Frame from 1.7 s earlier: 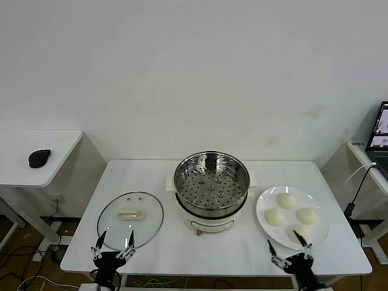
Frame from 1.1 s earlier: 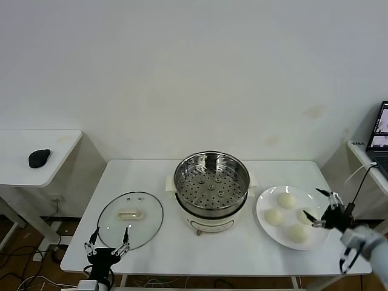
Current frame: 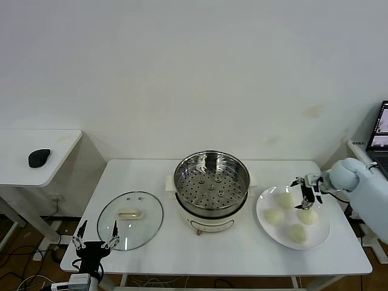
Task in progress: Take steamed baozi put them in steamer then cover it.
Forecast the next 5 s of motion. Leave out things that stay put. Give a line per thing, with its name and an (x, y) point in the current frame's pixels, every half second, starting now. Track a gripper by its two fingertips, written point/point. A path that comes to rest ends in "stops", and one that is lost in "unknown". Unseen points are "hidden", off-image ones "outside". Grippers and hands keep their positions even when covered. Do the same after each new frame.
white baozi: (287, 201) (287, 200) (287, 200) (283, 196) (259, 179) (236, 162) (216, 158) (210, 167) (209, 170) stops
robot's left gripper: (87, 222)/(116, 222) (86, 221)/(115, 221) (86, 220)/(115, 221) (86, 219)/(115, 219) (89, 221)/(117, 220) (93, 220)/(121, 219) (92, 220)/(120, 218) (93, 220)/(120, 218) (93, 219)/(120, 217) (93, 216)/(120, 215) (90, 216)/(118, 214)
robot's right gripper: (293, 190)/(296, 211) (291, 192)/(294, 211) (289, 196)/(292, 210) (294, 188)/(297, 201) (277, 155)/(280, 169) (235, 143)/(242, 157) (210, 157)/(222, 166) (206, 166)/(219, 172) (203, 160)/(222, 169) (232, 145)/(245, 164) (279, 170)/(288, 193)

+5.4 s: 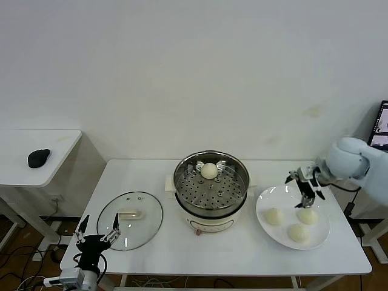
white baozi: (275, 216) (275, 216) (275, 216) (275, 216) (261, 204) (240, 185) (218, 166) (192, 178) (189, 183) stops
robot's right gripper: (290, 189)/(297, 212) (286, 204)/(293, 226) (275, 209)/(281, 229) (276, 211)/(280, 226) (281, 194)/(284, 208) (260, 160)/(262, 176) (217, 162)/(219, 177) (195, 173)/(195, 187) (192, 173)/(192, 193) (225, 161)/(230, 183) (274, 181)/(283, 204)

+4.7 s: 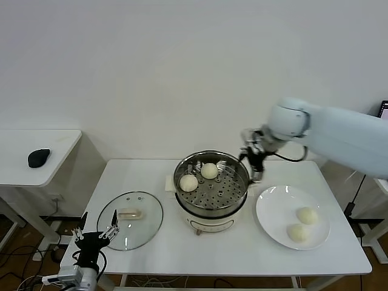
white baozi: (298, 233) (298, 233) (298, 233) (298, 233) (298, 226) (297, 209) (288, 194) (250, 187) (212, 180) (211, 195) (211, 198)
robot's left gripper: (87, 213)/(116, 211) (89, 216)/(117, 214) (87, 217)/(115, 215) (86, 218)/(115, 216) (86, 217)/(115, 215) (88, 217)/(116, 215) (89, 214)/(117, 213) (86, 215)/(114, 212) (81, 216)/(110, 213) stops
robot's right gripper: (247, 166)/(254, 188) (287, 193)/(296, 217) (302, 216)/(311, 240) (302, 223)/(310, 246) (299, 226)/(305, 245) (301, 218)/(305, 234) (292, 179)/(295, 194) (244, 154)/(249, 170) (210, 175)/(221, 189) (206, 192)/(221, 201) (205, 191)/(226, 201)

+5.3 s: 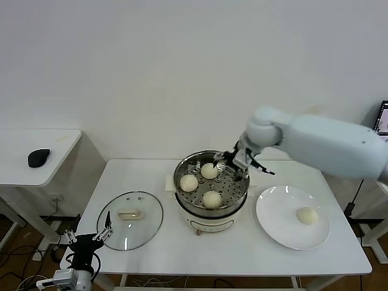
white baozi: (307, 216) (307, 216) (307, 216) (307, 215) (307, 215) (302, 209) (283, 189) (265, 169) (246, 166) (235, 174) (225, 183)
robot's right gripper: (218, 168)/(237, 182) (270, 164)/(280, 187) (309, 189)/(314, 213) (320, 205)/(324, 227) (312, 208)/(314, 229) (309, 209)/(310, 224) (309, 198)/(311, 212) (278, 161)/(279, 177) (237, 158)/(237, 173) (231, 171)/(231, 185) (230, 174)/(229, 191)

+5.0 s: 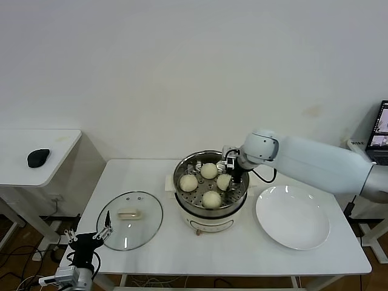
robot's left gripper: (80, 215)/(109, 212) (79, 214)/(108, 212) (82, 216)/(111, 213) (85, 213)/(114, 212) (90, 215)/(111, 226) (110, 214)/(118, 228) (125, 203)/(130, 217) (127, 199)/(130, 212) (127, 195)/(129, 208) (129, 200)/(130, 205) (127, 202)/(128, 203)
robot's right gripper: (230, 175)/(229, 191) (233, 164)/(231, 186) (245, 149)/(233, 171) (272, 155)/(250, 170) (335, 195)/(306, 198) (372, 220)/(340, 217) outside/(355, 230) outside/(357, 234) (387, 241)/(354, 236) (381, 242)/(348, 237) (378, 242)/(345, 238)

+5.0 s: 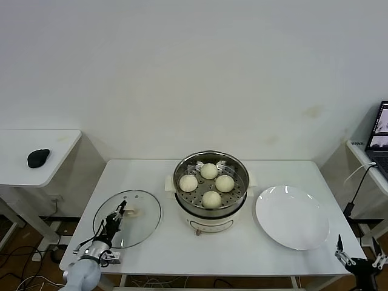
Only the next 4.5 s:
glass lid with cream handle: (127, 219) (109, 209) (124, 189) (165, 179) (194, 176) (208, 178) (211, 179) stops
robot's left gripper: (127, 202)/(128, 203) (109, 192)/(110, 193) (115, 169)/(116, 170) (163, 158)/(163, 159) (191, 155)/(191, 156) (210, 156)/(210, 157) (212, 157)/(212, 159) (213, 159)/(213, 160) (213, 155)/(213, 166) (194, 162)/(204, 180)
robot's right gripper: (378, 242)/(345, 238) (368, 237)/(336, 235) (353, 233)/(322, 232) (339, 234)/(310, 234) (328, 234)/(300, 235) (322, 235)/(295, 236) (319, 236)/(292, 238) (317, 236)/(290, 238) (315, 236)/(289, 238) (314, 239)/(287, 241)

